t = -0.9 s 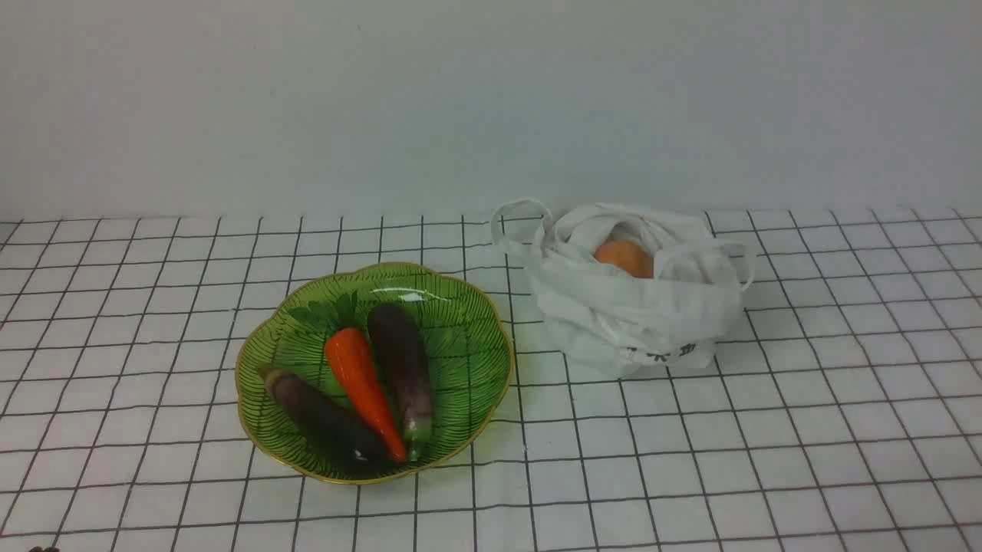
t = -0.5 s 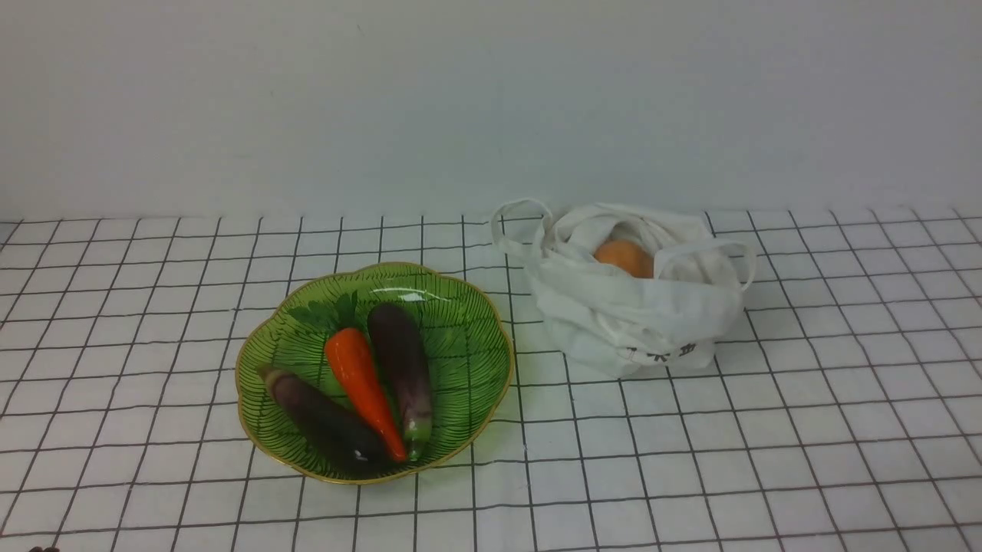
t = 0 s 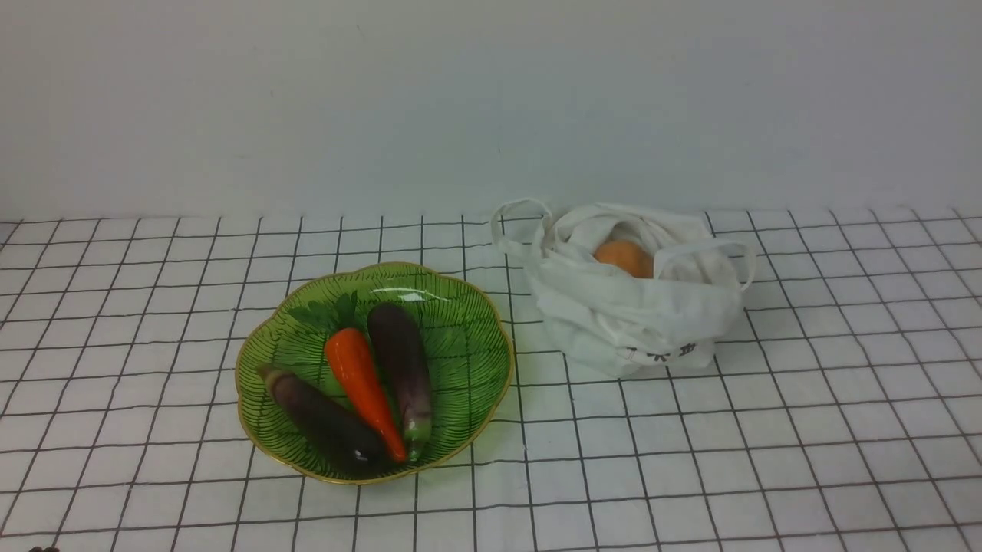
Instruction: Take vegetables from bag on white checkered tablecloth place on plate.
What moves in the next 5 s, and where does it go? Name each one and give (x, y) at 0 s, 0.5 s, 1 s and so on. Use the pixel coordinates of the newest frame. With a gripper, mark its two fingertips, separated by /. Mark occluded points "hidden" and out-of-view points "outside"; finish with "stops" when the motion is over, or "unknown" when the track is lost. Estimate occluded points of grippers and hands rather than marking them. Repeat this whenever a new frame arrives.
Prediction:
orange-brown potato: (624, 267) (624, 267) (624, 267) (624, 267) (624, 267) (625, 268) (628, 271) (613, 246) (571, 177) (523, 199) (466, 354)
robot's right gripper: outside outside outside (766, 126)/(766, 126) (618, 207)/(635, 205) (585, 248)/(642, 241) (589, 263)/(644, 254) (601, 270)/(644, 261) (615, 135)/(667, 129) (429, 196)/(484, 185) (419, 364)/(467, 349)

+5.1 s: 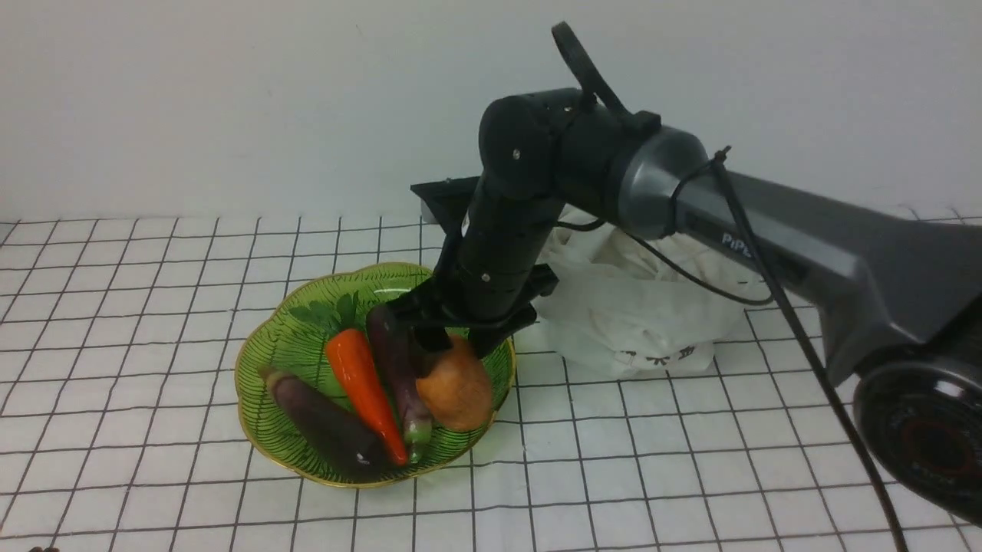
orange-brown potato: (454, 385) (457, 325) (450, 334) stops
robot's right gripper: (418, 367)/(468, 351) (407, 244)/(476, 224) (892, 93)/(896, 91) outside outside outside outside outside outside stops

